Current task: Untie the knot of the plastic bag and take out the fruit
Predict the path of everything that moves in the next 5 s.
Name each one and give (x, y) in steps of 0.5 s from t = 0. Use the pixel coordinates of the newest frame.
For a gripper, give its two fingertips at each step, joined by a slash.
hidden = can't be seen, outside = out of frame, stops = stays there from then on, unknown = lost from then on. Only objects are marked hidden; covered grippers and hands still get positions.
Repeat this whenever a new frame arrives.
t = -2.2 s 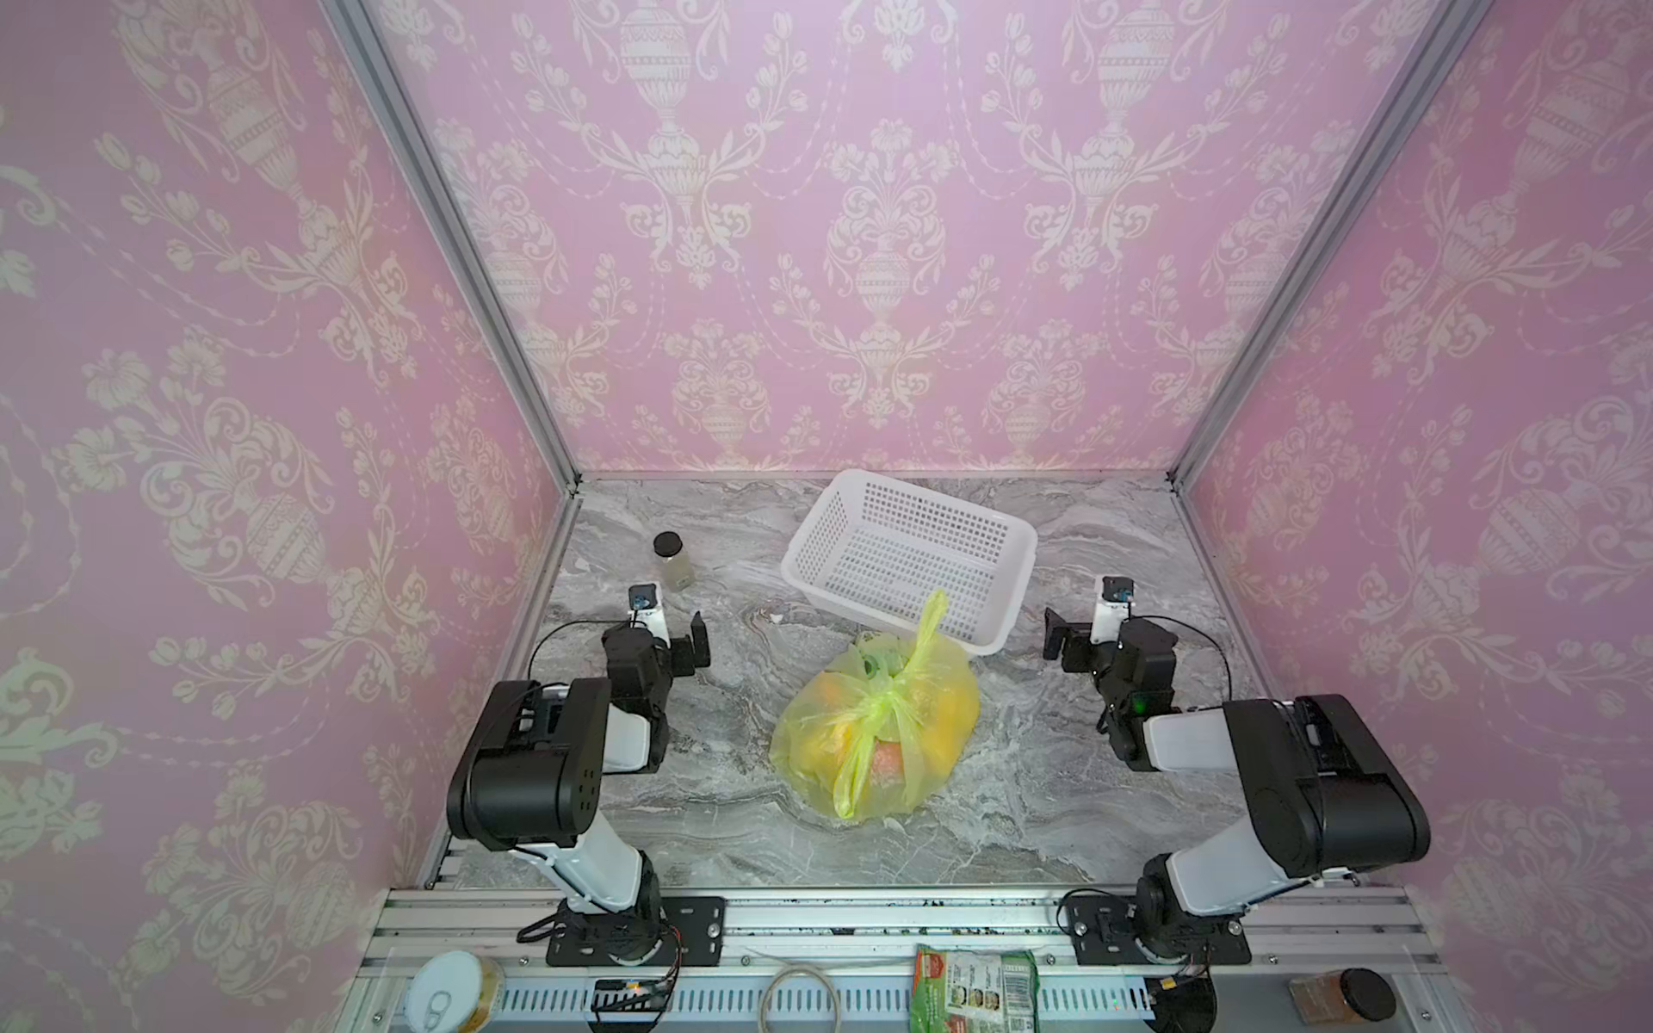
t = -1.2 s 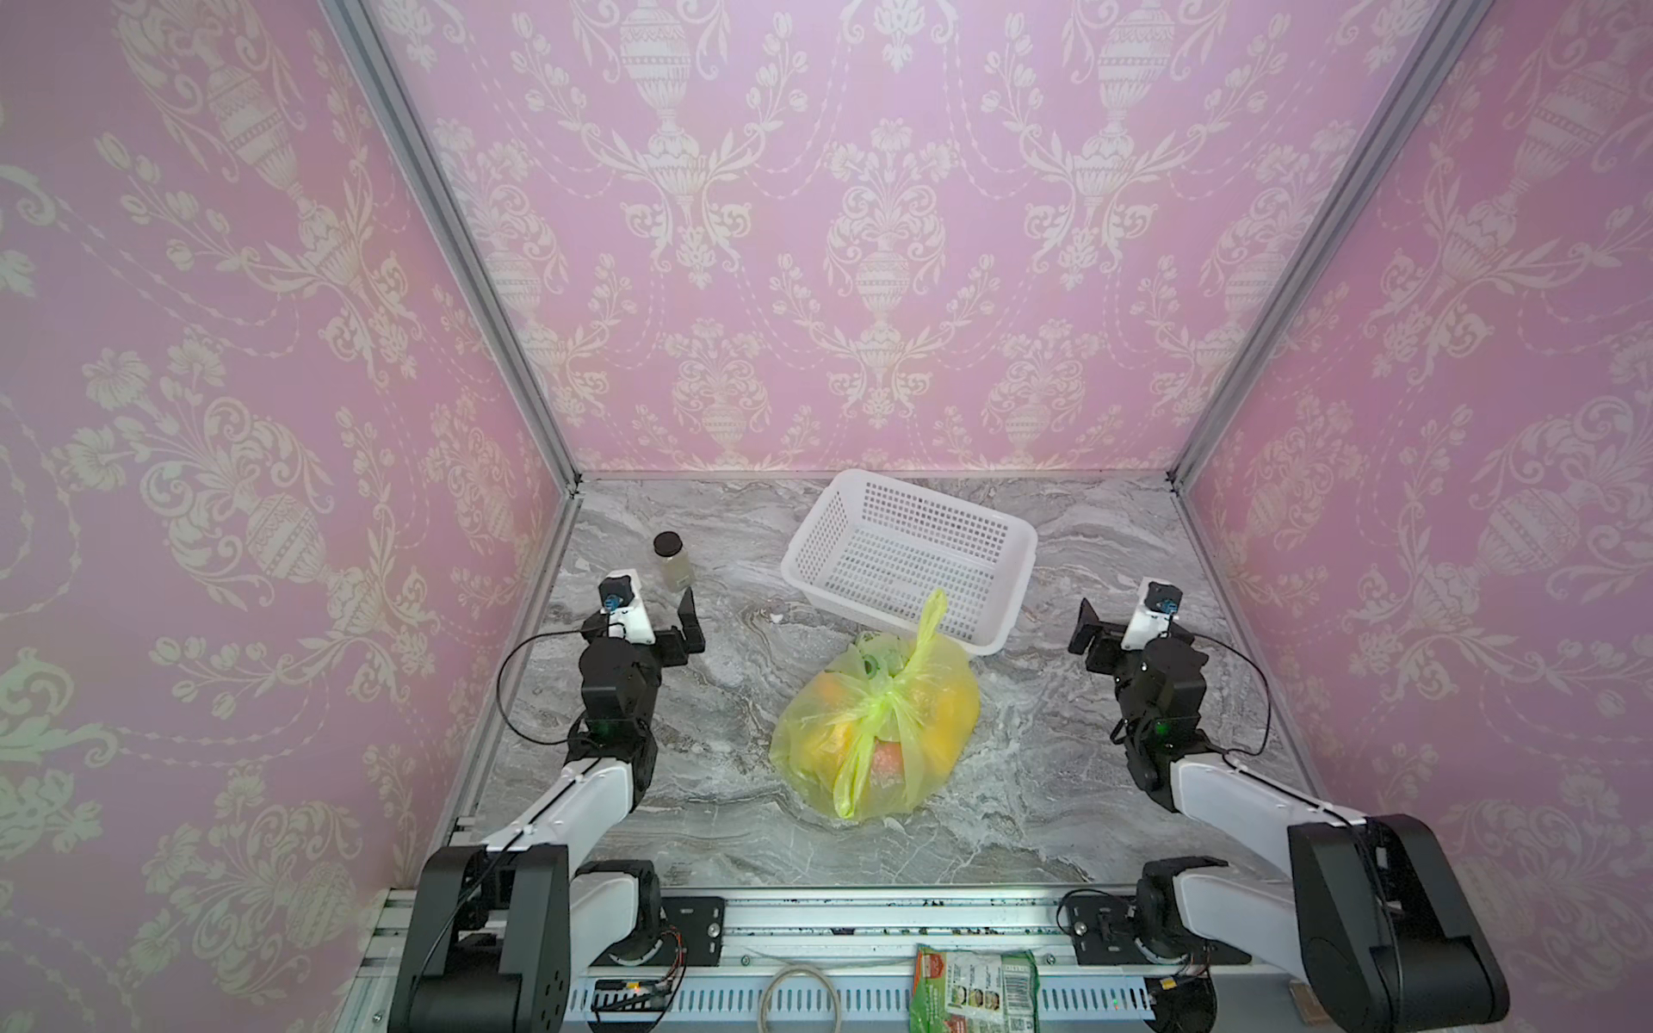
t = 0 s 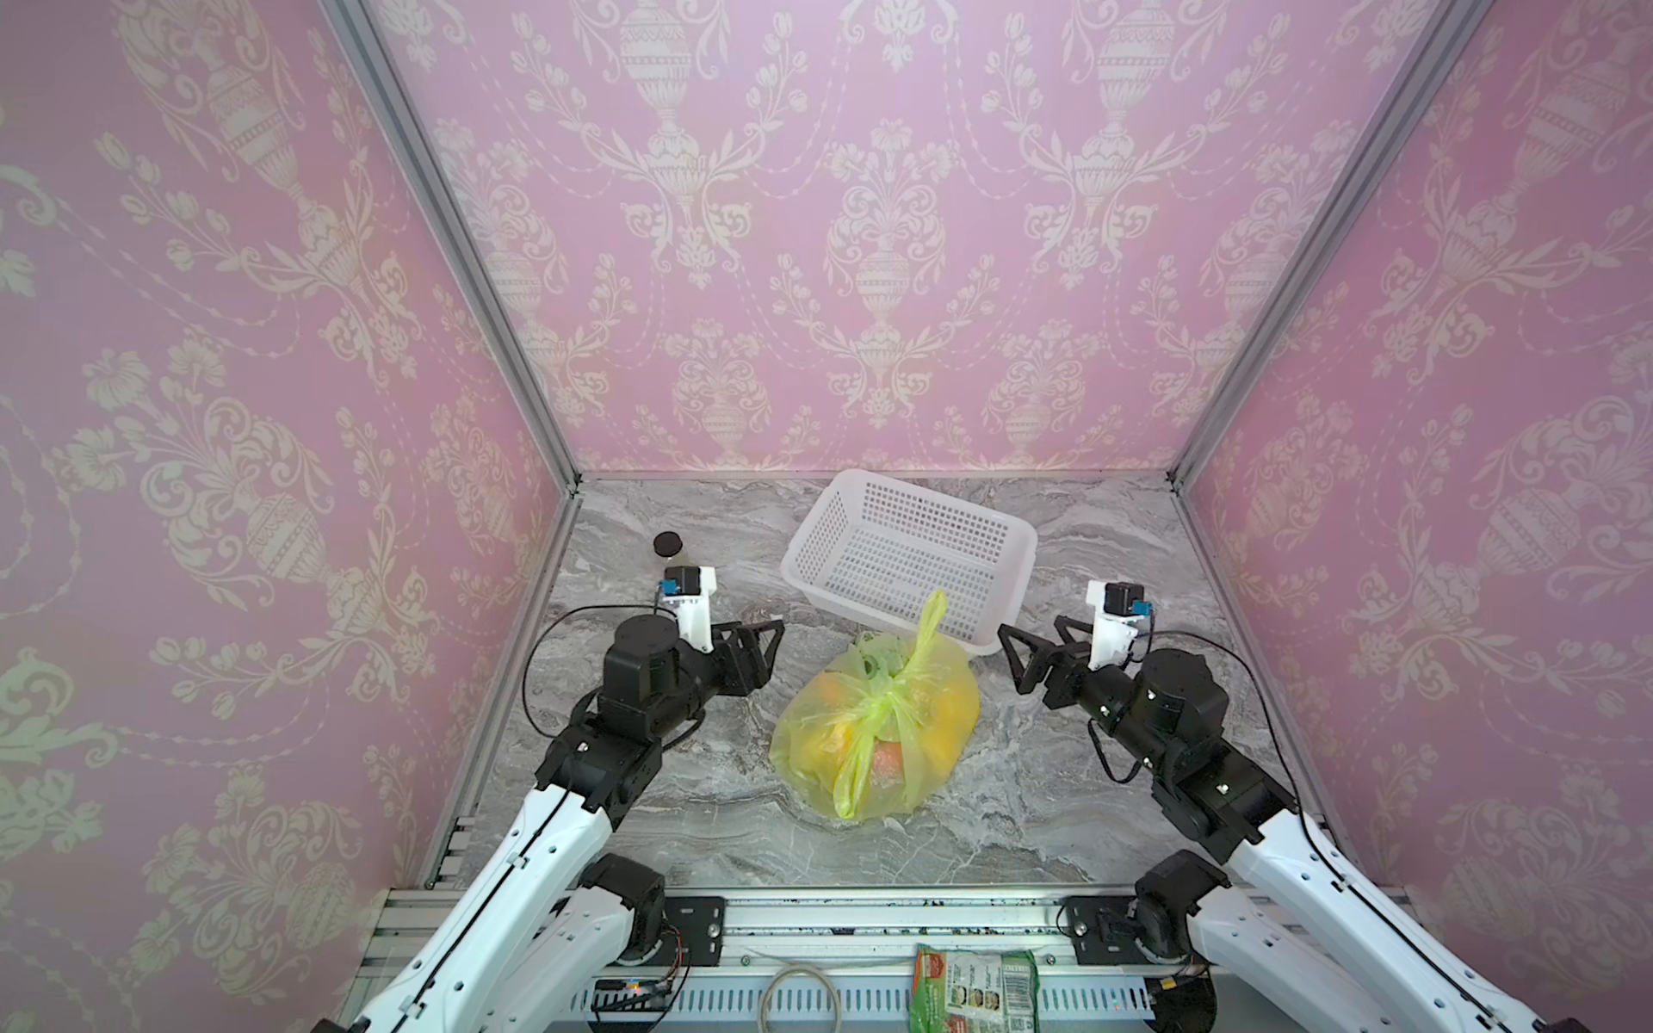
yellow plastic bag of fruit: (876, 723) (876, 723) (876, 723) (874, 723) (867, 717) (858, 708) (850, 705) (839, 719) (829, 731) (824, 733) (859, 717)
robot's left gripper: (743, 627)/(783, 627) (802, 685)/(842, 700) (800, 706)/(849, 725) (795, 711)/(848, 731) (829, 712)/(831, 713) (743, 683)/(745, 683) (694, 700)/(695, 700) (716, 698)/(717, 698) (717, 697)/(719, 697) (691, 697)/(741, 694) (767, 700)/(819, 730)
robot's right gripper: (998, 630)/(1051, 621) (931, 677)/(986, 650) (911, 695)/(967, 666) (922, 684)/(923, 684) (923, 684)/(924, 684) (975, 674)/(976, 674) (998, 678)/(1006, 677) (925, 718)/(968, 683) (858, 749)/(892, 705) (898, 679)/(899, 678) (931, 652)/(932, 652)

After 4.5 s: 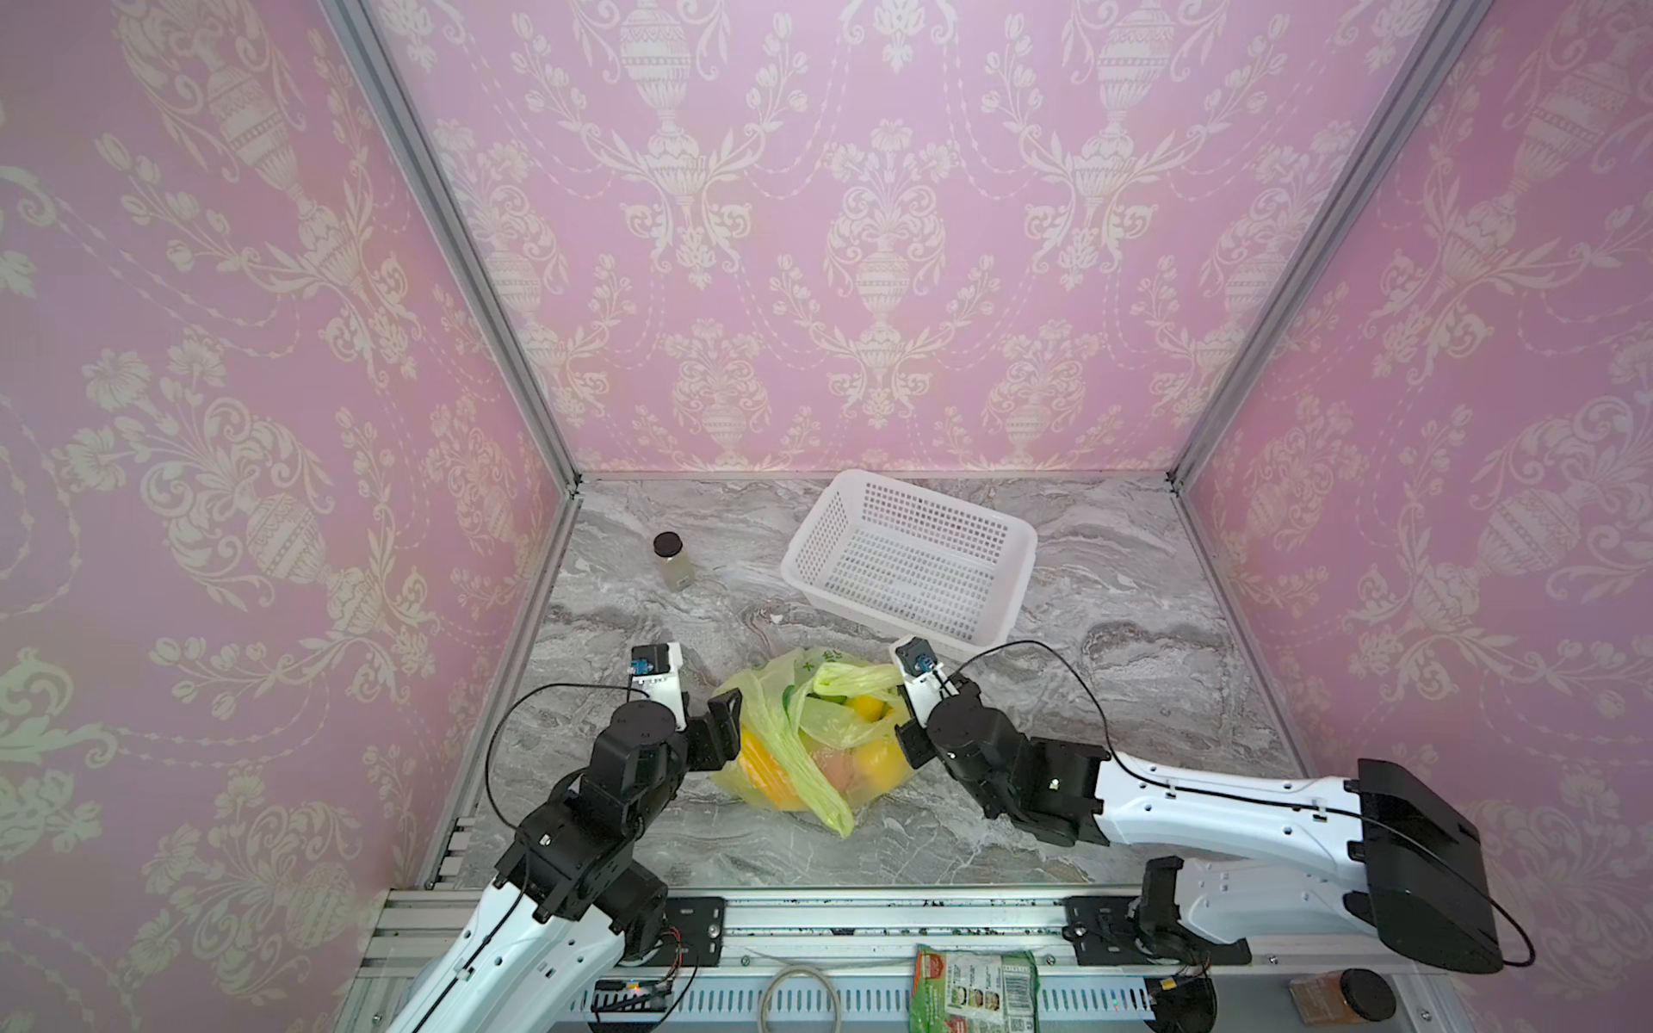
yellow plastic bag of fruit: (824, 733) (859, 717) (875, 704) (875, 700) (874, 701) (873, 702) (873, 702) (868, 702) (823, 674) (770, 638) (762, 690)
robot's left gripper: (691, 697)/(741, 694) (767, 700)/(818, 730) (789, 698)/(849, 744) (820, 708)/(878, 763) (831, 706)/(885, 759) (844, 660)/(857, 667) (791, 632)/(861, 661) (835, 627)/(895, 660) (783, 583)/(785, 584) (672, 523)/(673, 523) (690, 619)/(707, 615)
robot's right gripper: (898, 679)/(899, 678) (931, 652)/(932, 652) (957, 594)/(958, 594) (950, 593)/(952, 593) (951, 594)/(952, 594) (945, 602)/(946, 602) (940, 610)/(941, 610) (927, 615)/(929, 615) (942, 619)/(943, 619) (845, 551)/(847, 551) (818, 615)/(846, 610)

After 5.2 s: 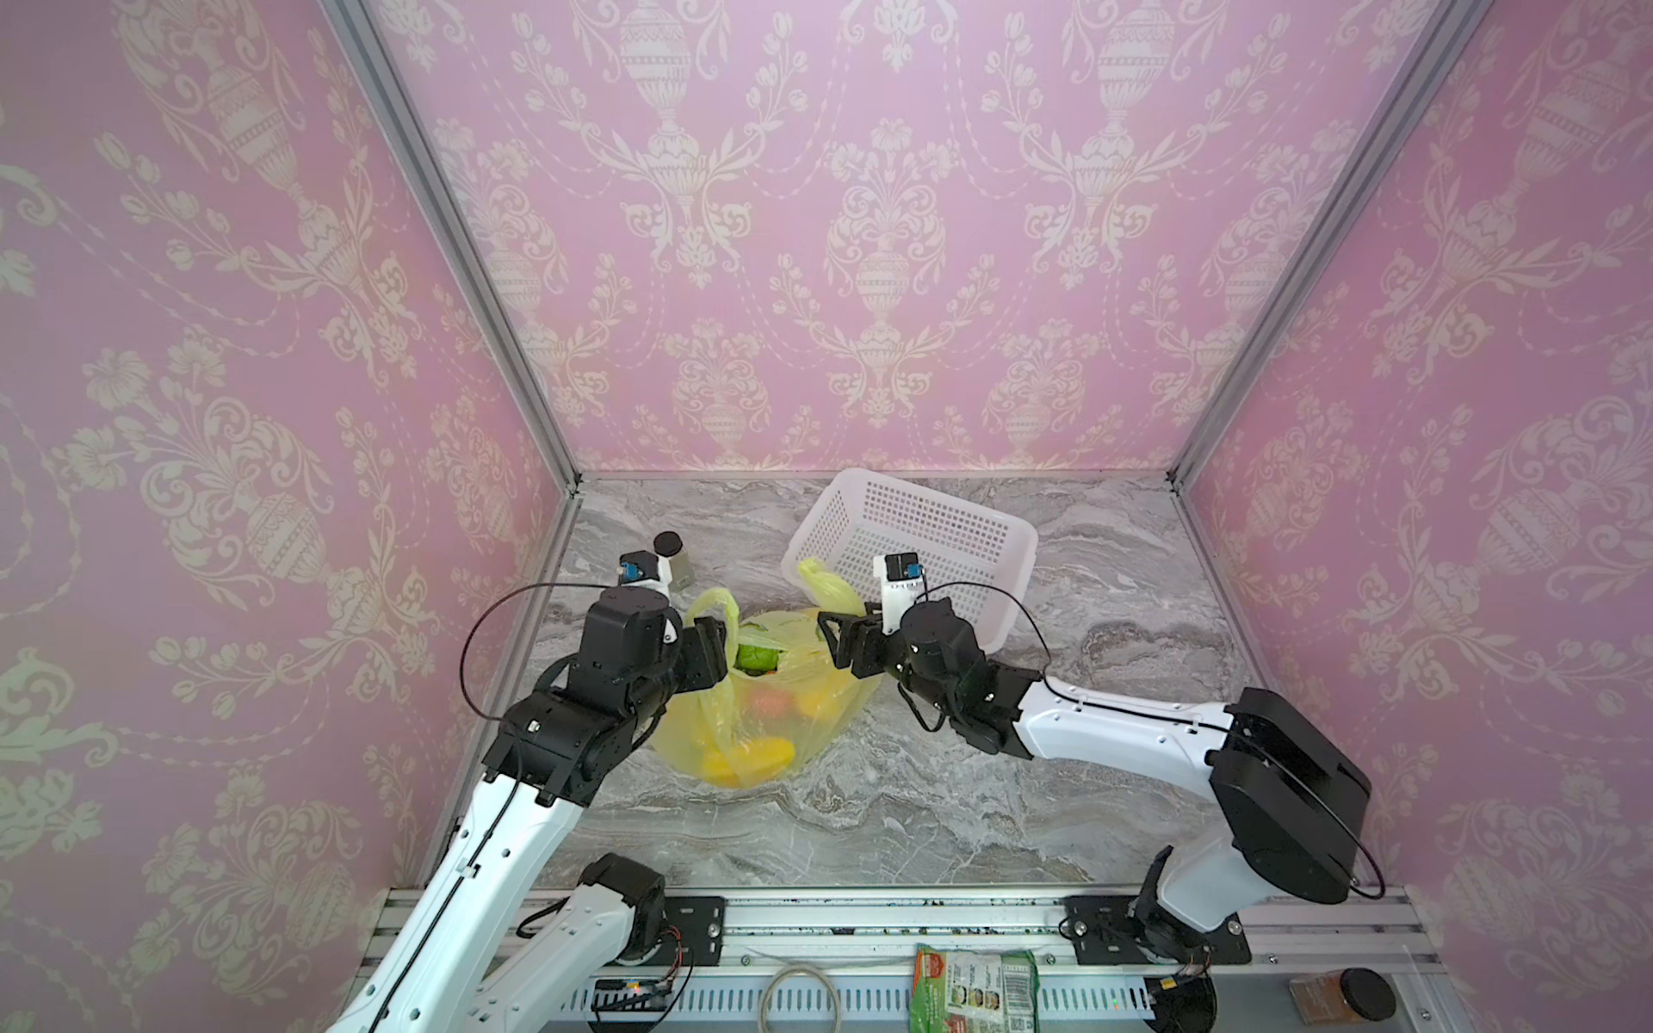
yellow plastic bag of fruit: (762, 692) (762, 691) (762, 690) (764, 690) (776, 687) (777, 683) (777, 682) (777, 682) (760, 654) (750, 652) (735, 679)
robot's left gripper: (675, 636)/(724, 628) (589, 595)/(675, 581) (687, 484)/(772, 484) (723, 585)/(793, 606) (725, 625)/(796, 652) (693, 620)/(763, 648) (705, 627)/(772, 656) (756, 605)/(758, 606) (719, 536)/(721, 536) (743, 529)/(744, 529) (692, 632)/(694, 632)
robot's right gripper: (820, 615)/(863, 607) (815, 575)/(871, 558) (856, 591)/(857, 591) (880, 596)/(881, 596) (911, 578)/(913, 578) (915, 578)/(916, 578) (918, 575)/(920, 575) (909, 591)/(963, 590) (910, 596)/(947, 598) (895, 624)/(937, 606) (788, 756)/(830, 695)

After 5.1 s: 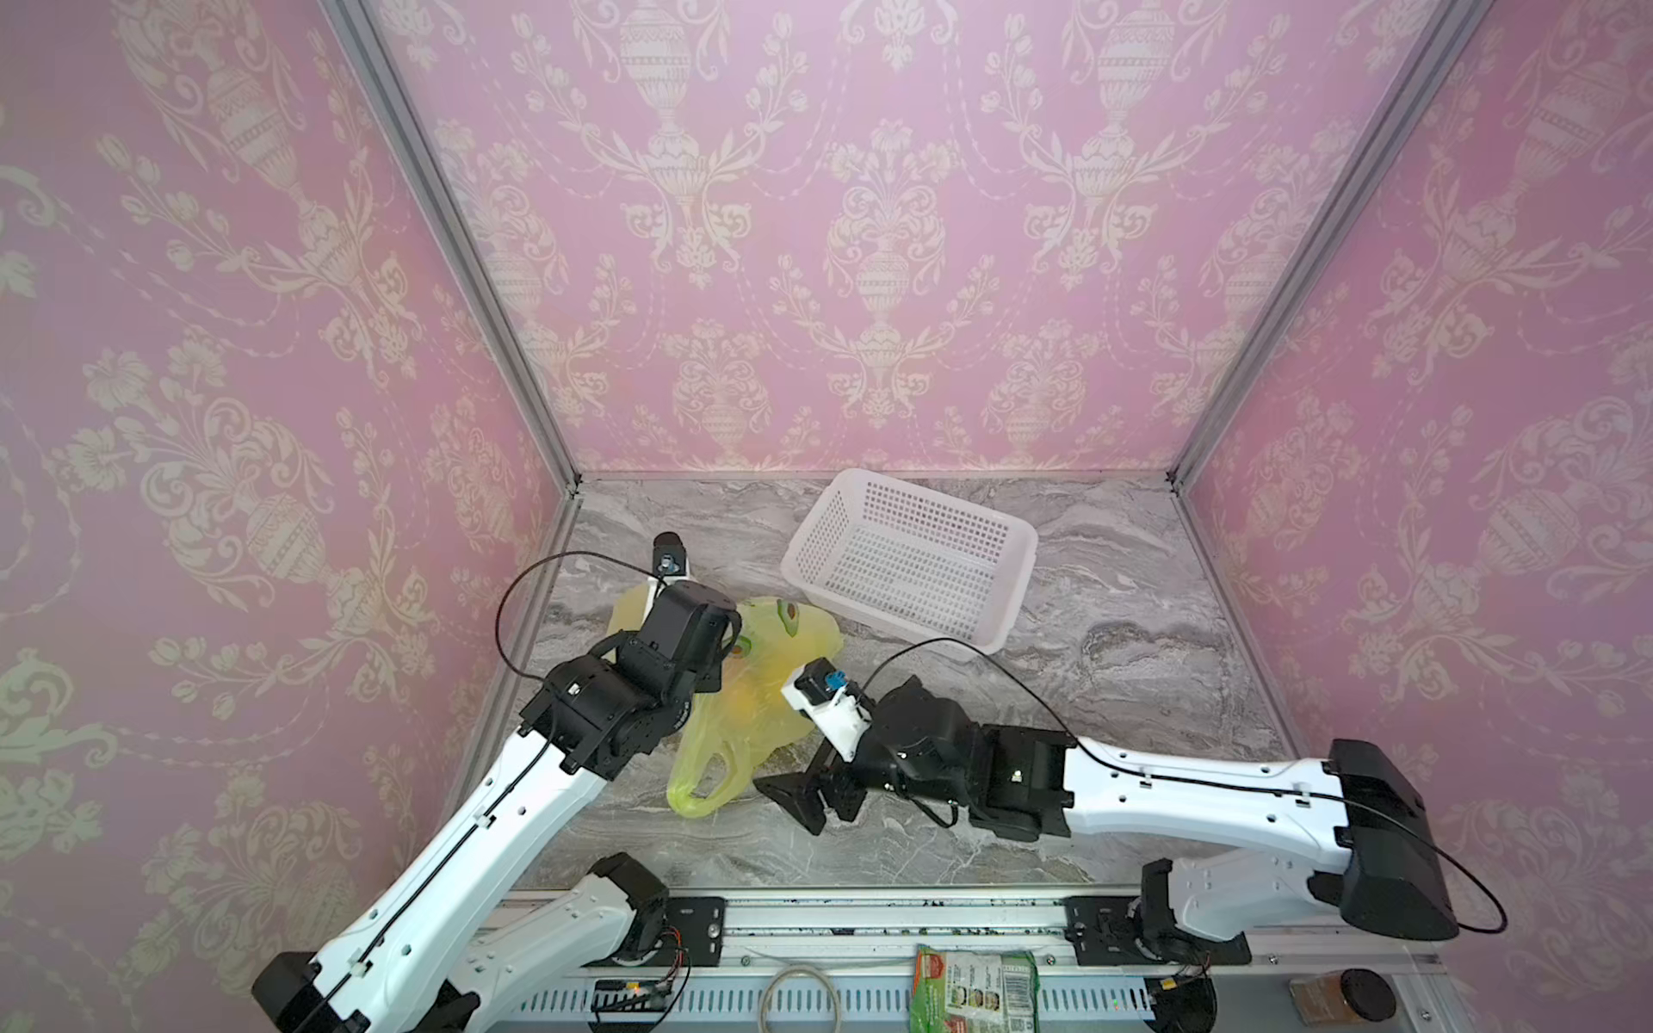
yellow plastic bag of fruit: (731, 684) (731, 679) (731, 664) (751, 665) (757, 669) (757, 669) (753, 657) (746, 638) (749, 649) stops
robot's left gripper: (678, 634)/(679, 634) (664, 634)/(665, 633) (660, 634)/(662, 633) (688, 644)/(690, 644) (714, 635)/(716, 635) (715, 625)/(717, 625) (717, 604)/(719, 604) (735, 479)/(737, 479) (708, 483)/(710, 483) (733, 597)/(734, 597) (722, 644)/(724, 644)
robot's right gripper: (755, 785)/(797, 716) (667, 830)/(715, 750) (790, 706)/(792, 705) (887, 654)/(895, 651) (837, 738)/(899, 676) (767, 778)/(812, 699) (759, 735)/(762, 730) (759, 760)/(760, 758) (749, 750)/(764, 718) (762, 778)/(797, 703) (795, 721)/(830, 678)

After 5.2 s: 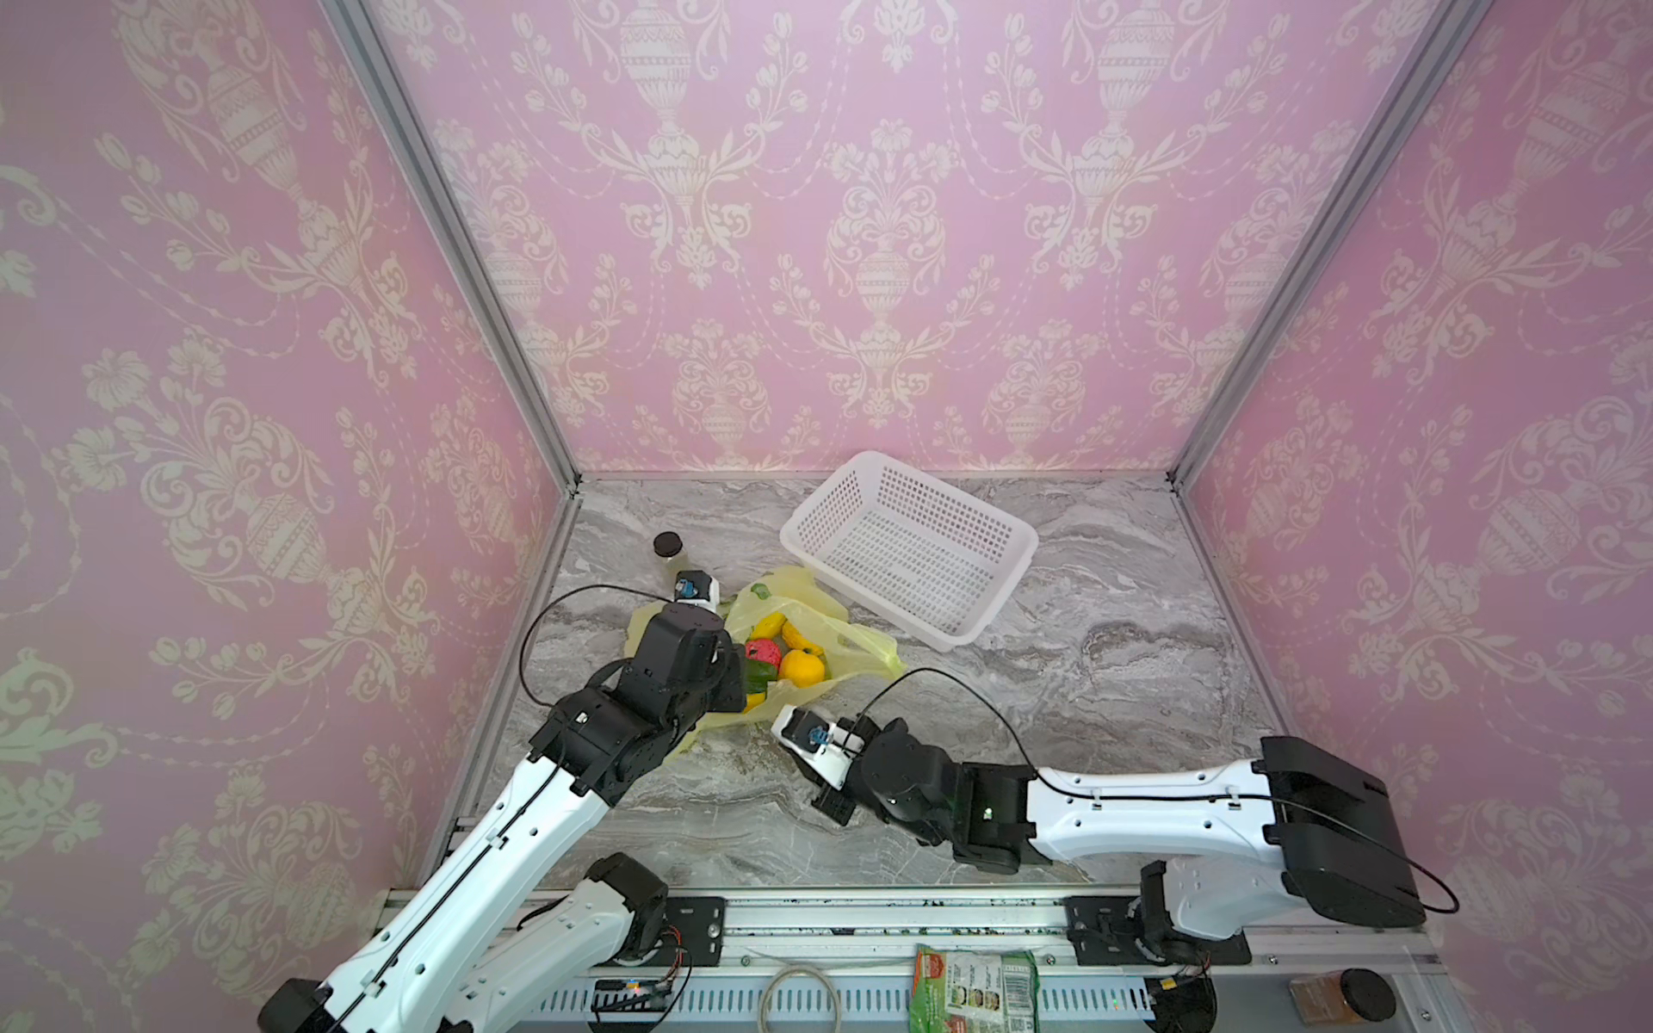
orange-green papaya: (741, 674) (731, 677) (731, 684) (731, 684) (736, 684) (739, 677) (736, 684) (808, 675) (897, 637) (989, 557) (976, 566)
robot's left gripper: (727, 654)/(729, 654) (718, 623)/(719, 623) (702, 654)/(703, 655) (696, 653)/(698, 653) (697, 655)/(699, 656) (696, 657)/(698, 657) (697, 657)/(699, 657) (692, 656)/(694, 656) (690, 655)/(692, 655) (676, 653)/(678, 653) (676, 653)/(678, 653)
robot's right gripper: (780, 745)/(788, 732) (760, 700)/(768, 690) (751, 751)/(771, 720) (745, 720)/(790, 664) (731, 705)/(773, 652) (715, 726)/(746, 676) (736, 713)/(748, 694) (798, 723)/(810, 701) (888, 660)/(907, 643) (978, 572)/(1000, 573) (962, 582)/(983, 586)

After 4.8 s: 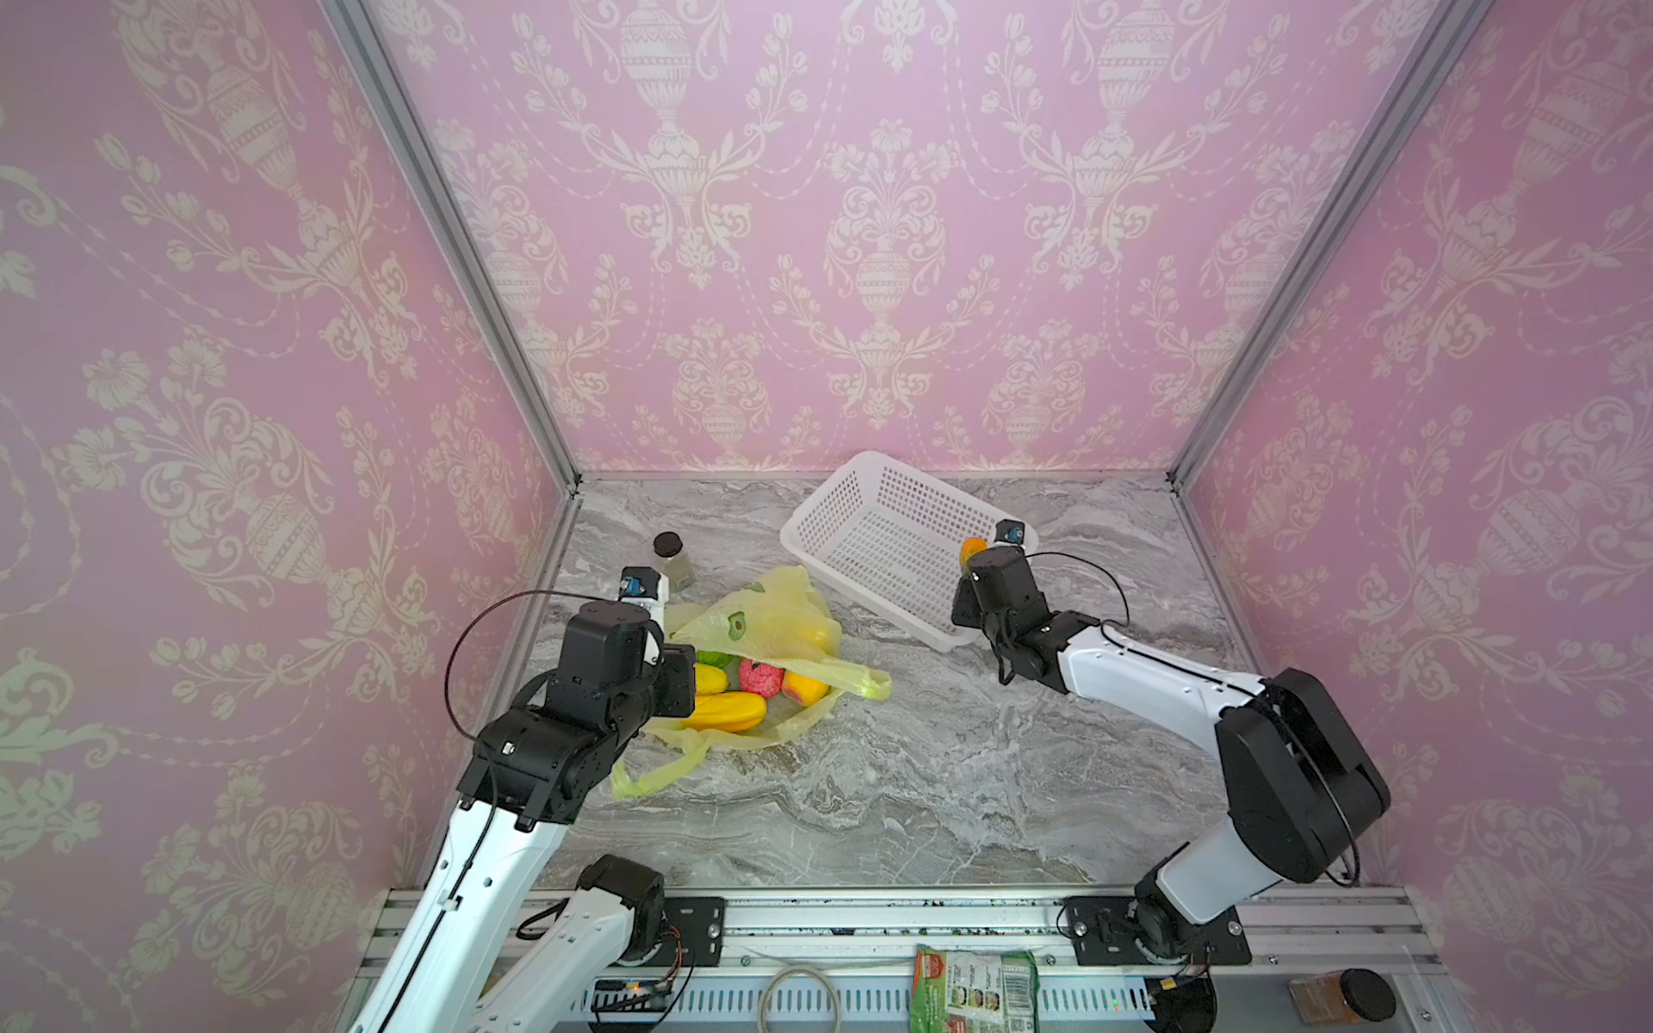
white plastic basket: (909, 547) (918, 558) (962, 589) stops
orange-green papaya: (976, 566) hidden hidden hidden hidden hidden hidden hidden (1038, 622) stops
robot's right gripper: (965, 582)/(986, 585) (976, 580)/(996, 585) (1050, 606)/(1073, 613) (1023, 617)/(1045, 622) (1022, 622)/(1043, 626) (1013, 605)/(1076, 620) (985, 580)/(1037, 578) (915, 586)/(951, 570) (834, 698)/(846, 668) (769, 742)/(777, 722) (757, 733)/(764, 719)

